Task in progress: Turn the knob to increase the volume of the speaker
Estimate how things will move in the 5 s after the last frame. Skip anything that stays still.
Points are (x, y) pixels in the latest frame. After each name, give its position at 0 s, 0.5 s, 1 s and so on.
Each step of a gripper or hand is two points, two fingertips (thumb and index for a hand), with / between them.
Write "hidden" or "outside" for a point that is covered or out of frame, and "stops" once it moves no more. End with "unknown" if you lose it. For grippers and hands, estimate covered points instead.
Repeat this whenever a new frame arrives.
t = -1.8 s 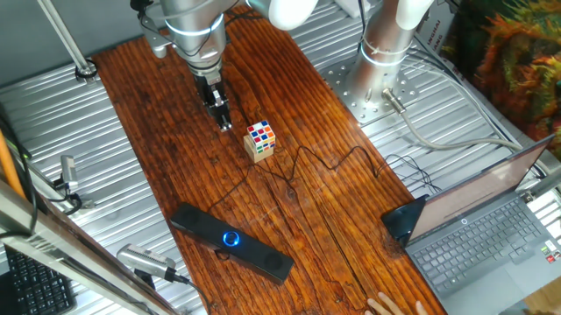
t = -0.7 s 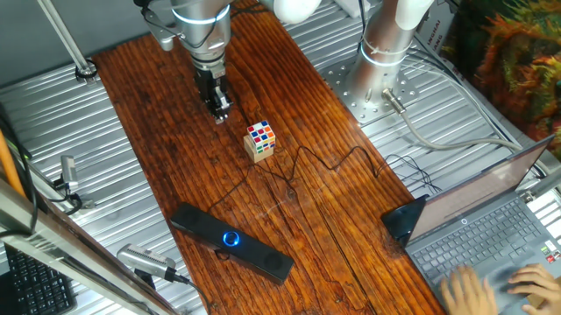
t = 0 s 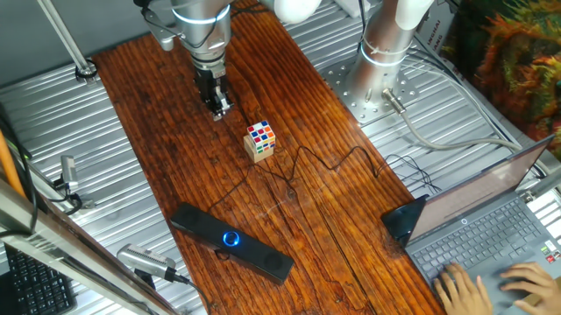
gripper: (217, 117)/(217, 117) (217, 117)/(217, 117) (217, 117)/(217, 117) (217, 117)/(217, 117) (217, 117)/(217, 117) (217, 117)/(217, 117) (216, 128)/(216, 128) (214, 163)/(214, 163) (221, 199)/(221, 199) (222, 218)/(222, 218) (223, 217)/(223, 217)

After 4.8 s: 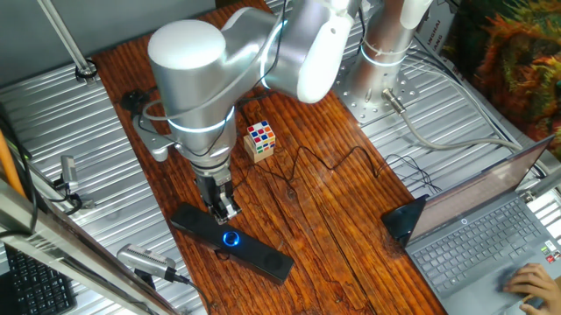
gripper: (222, 218)/(222, 218) (222, 219)/(222, 219) (222, 218)/(222, 218) (222, 217)/(222, 217) (222, 218)/(222, 218) (224, 220)/(224, 220) (221, 230)/(221, 230) (227, 235)/(227, 235) stops

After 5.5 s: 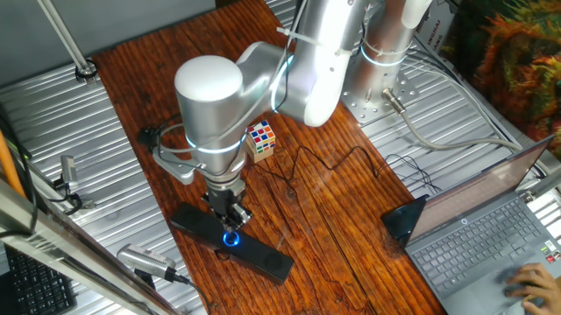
hand on the left: outside outside outside outside outside outside outside (521, 302)/(513, 283) (503, 291)/(490, 274) (481, 277)/(462, 264) (477, 276)/(456, 262)
hand on the right: (524, 305)/(508, 294) (521, 299)/(504, 285) (519, 297)/(503, 282) (520, 302)/(502, 290) (519, 303)/(500, 291) (520, 300)/(501, 290) (522, 303)/(503, 295) (524, 302)/(505, 290) (518, 274)/(501, 261) (510, 239)/(495, 226) (504, 236)/(491, 223)

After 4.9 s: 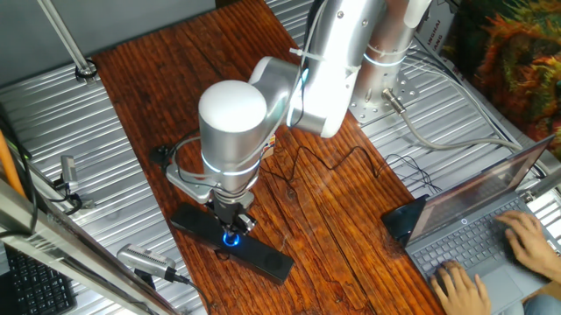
hand on the left: (477, 276)/(457, 262) (478, 275)/(456, 260) (480, 274)/(458, 252) (478, 279)/(455, 262) (478, 280)/(455, 262) (478, 279)/(455, 255) (482, 276)/(458, 250) (481, 275)/(458, 248) (480, 276)/(456, 251) (480, 277)/(455, 260) (479, 277)/(455, 262)
hand on the right: (508, 232)/(495, 218) (492, 250)/(477, 240) (492, 257)/(478, 250) (498, 261)/(483, 257) (500, 250)/(488, 240) (498, 265)/(482, 263) (490, 263)/(470, 251) (495, 262)/(475, 250) (502, 259)/(485, 248) (507, 253)/(494, 234) (511, 254)/(501, 236)

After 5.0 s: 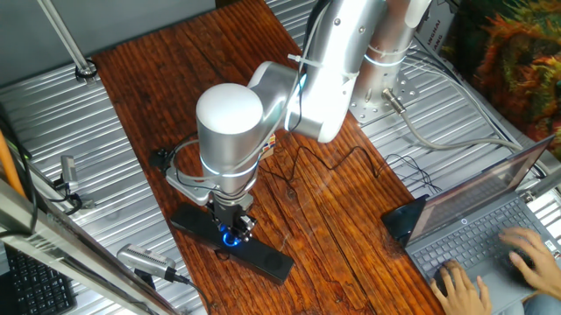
hand on the right: (511, 254)/(501, 236) (513, 286)/(498, 273) (512, 290)/(496, 277) stops

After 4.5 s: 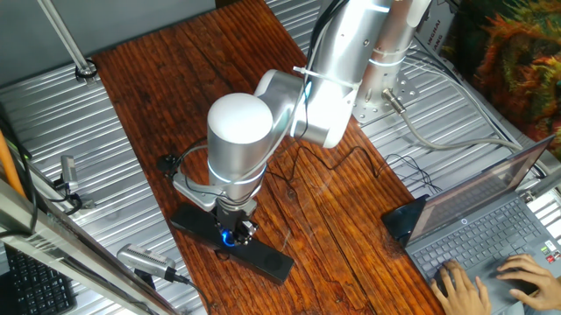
hand on the right: (511, 290)/(496, 277) (511, 290)/(496, 277) (510, 290)/(496, 277) (510, 290)/(496, 277) (510, 290)/(496, 277) (510, 290)/(496, 277) (511, 291)/(496, 277) (513, 296)/(497, 281) (513, 297)/(498, 292) (513, 287)/(501, 286) (511, 282)/(499, 281)

